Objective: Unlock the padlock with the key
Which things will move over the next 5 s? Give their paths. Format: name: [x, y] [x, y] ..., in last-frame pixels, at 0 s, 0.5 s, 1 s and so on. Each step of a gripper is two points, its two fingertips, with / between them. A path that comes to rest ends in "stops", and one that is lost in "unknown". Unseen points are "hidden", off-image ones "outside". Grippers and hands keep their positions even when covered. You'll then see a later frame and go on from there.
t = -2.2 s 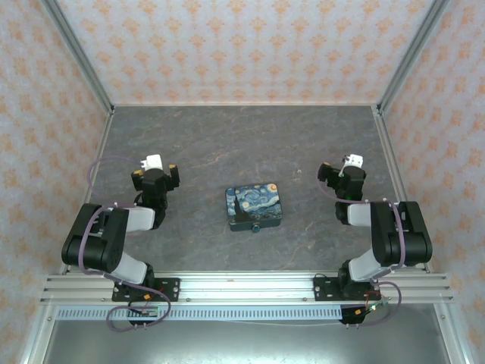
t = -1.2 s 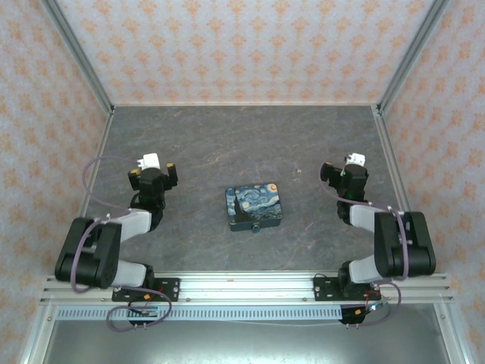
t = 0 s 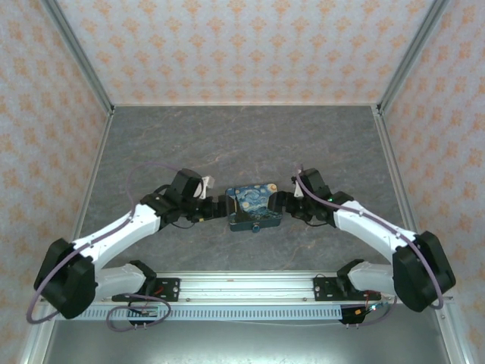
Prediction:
blue Starry Night tin box: [254, 206] [248, 201] [239, 192] [236, 189] stops
small teal padlock: [256, 228] [249, 222] [238, 212] [236, 209] stops
small silver key: [299, 172] hidden hidden hidden hidden [299, 172] [299, 172] [296, 172] [288, 171] [271, 169] [251, 171]
robot's left gripper: [213, 213]/[234, 208] [224, 213]/[244, 206] [214, 192]/[234, 184] [195, 179]/[216, 171] [186, 180]/[208, 173] [184, 183]/[206, 177] [184, 184]/[206, 177] [183, 184]/[205, 177] [184, 182]/[205, 176] [199, 167]/[213, 164] [229, 166]/[238, 168]
robot's right gripper: [271, 205]/[290, 210] [260, 205]/[277, 210] [247, 194]/[264, 199] [263, 180]/[283, 185] [299, 167]/[311, 172] [296, 168]/[305, 171] [297, 169]/[303, 171] [294, 170]/[295, 171] [294, 165]/[295, 165] [277, 169]/[277, 169] [252, 175]/[252, 175]

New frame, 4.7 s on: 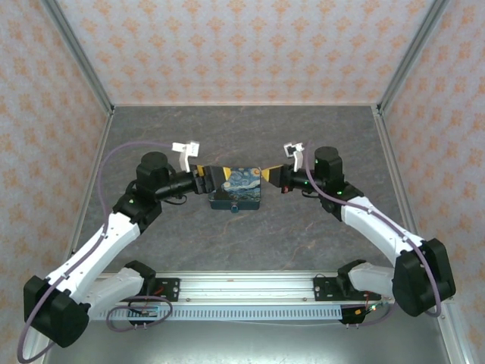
small silver key: [260, 171] [245, 171] [242, 172] [243, 170] [243, 169] [240, 170] stops
robot's left gripper: [218, 170]/[229, 170] [235, 169]/[242, 171] [239, 169]/[244, 170] [241, 168]/[241, 168] [239, 164]/[239, 164] [238, 163]/[238, 163] [238, 163]/[238, 163] [237, 163]/[238, 163] [237, 163]/[237, 163] [237, 162]/[237, 163] [221, 164]/[235, 164]
robot's right gripper: [264, 172]/[264, 172] [248, 175]/[248, 175] [245, 175]/[245, 175] [244, 175]/[244, 175] [246, 173]/[250, 168] [239, 176]/[243, 172] [239, 176]/[241, 173] [239, 175]/[241, 173] [239, 173]/[240, 172] [239, 173]/[239, 173] [243, 175]/[243, 175]

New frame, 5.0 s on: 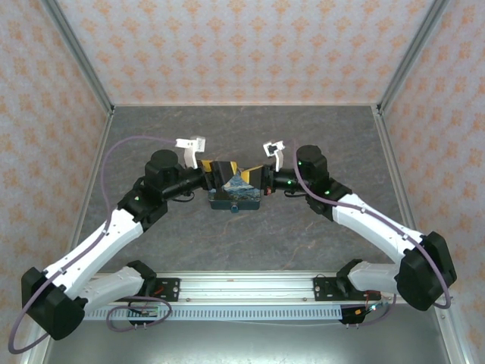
small silver key: [239, 173] [239, 181] [242, 177] [242, 177] [243, 177] [244, 177] [245, 177] [246, 177] [246, 177] [250, 175] [256, 183]
robot's left gripper: [222, 163]/[235, 164] [195, 193]/[218, 193] [208, 208]/[228, 206] [219, 202]/[238, 199] [221, 202]/[238, 201] [222, 206]/[236, 209] [226, 205]/[240, 209] [228, 204]/[238, 207] [229, 204]/[235, 206] [233, 205]/[238, 206] [236, 203]/[240, 203]
robot's right gripper: [243, 175]/[243, 175] [242, 184]/[242, 184] [244, 177]/[245, 177] [245, 179]/[245, 179] [246, 179]/[246, 179] [246, 179]/[246, 179] [246, 179]/[246, 179] [246, 179]/[246, 179] [246, 178]/[246, 178] [248, 176]/[248, 176] [261, 186]/[261, 186]

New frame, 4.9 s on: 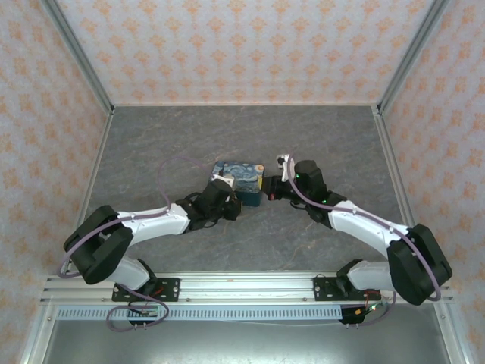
small silver key: [257, 180] [253, 194] [254, 197] [249, 200] [245, 204] [242, 205] [242, 204] [242, 202] [247, 199] [257, 195] [270, 194]
robot's left gripper: [234, 203]/[239, 204] [242, 196]/[246, 196] [238, 199]/[242, 198] [237, 198]/[241, 197] [237, 199]/[240, 199] [237, 200]/[240, 199] [237, 200]/[240, 199] [237, 200]/[240, 199] [238, 200]/[239, 199] [231, 196]/[237, 195] [239, 209]/[249, 208]
robot's right gripper: [260, 181]/[260, 181] [257, 198]/[257, 198] [258, 202]/[258, 202] [252, 211]/[252, 211] [247, 211]/[247, 211] [246, 209]/[246, 209] [245, 208]/[245, 208] [245, 207]/[245, 207] [245, 205]/[245, 205] [256, 201]/[256, 201] [282, 192]/[282, 192]

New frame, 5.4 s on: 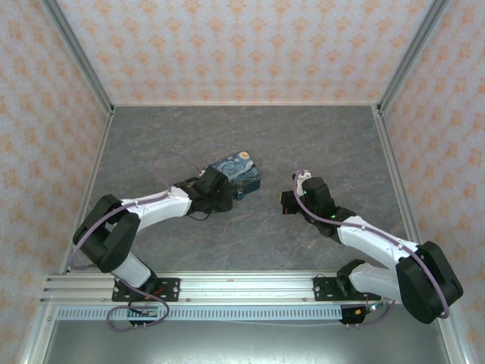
blue Starry Night tin box: [233, 178] [230, 166] [229, 166] [229, 167] [232, 172] [237, 180] stops
small teal padlock: [239, 196] [227, 186] [226, 185] [225, 186] [224, 190] [224, 196] [224, 195] [224, 195] stops
small silver key: [280, 193] [268, 186] [252, 175] [237, 163] [231, 165] [234, 175] [240, 177] [247, 179] [252, 174] [252, 172] [253, 168]
robot's left gripper: [217, 204]/[228, 203] [200, 184]/[212, 182] [186, 186]/[207, 181] [185, 192]/[207, 188] [190, 196]/[211, 195] [205, 201]/[224, 209] [210, 194]/[226, 201] [214, 193]/[229, 201] [219, 194]/[232, 200] [221, 193]/[233, 199] [224, 191]/[235, 197]
robot's right gripper: [283, 194]/[283, 194] [270, 191]/[270, 191] [237, 158]/[237, 158] [230, 156]/[230, 156] [231, 171]/[231, 171] [236, 178]/[236, 178] [240, 177]/[240, 177] [251, 180]/[251, 180] [255, 176]/[255, 176] [255, 175]/[255, 175] [255, 170]/[255, 170]

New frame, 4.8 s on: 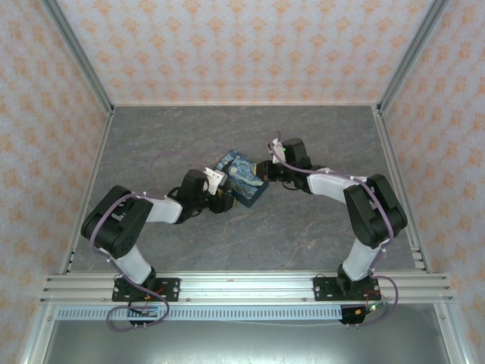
small silver key: [252, 168] [253, 167] [253, 167] [254, 167] [254, 167] [254, 167] [258, 166] [262, 190] [250, 202] [244, 201] [242, 196]
robot's left gripper: [222, 193]/[233, 199] [226, 192]/[236, 197] [232, 195]/[239, 200] [232, 194]/[239, 197] [229, 191]/[237, 194] [230, 191]/[235, 193] [231, 190]/[235, 192] [233, 189]/[237, 190] stops
robot's right gripper: [255, 171]/[256, 171] [256, 169]/[256, 169] [256, 169]/[256, 169] [256, 169]/[256, 169] [256, 168]/[256, 168] [256, 168]/[256, 168] [261, 169]/[261, 169] [265, 195]/[265, 195] [252, 206]/[252, 206] [247, 203]/[247, 203] [245, 200]/[245, 200]

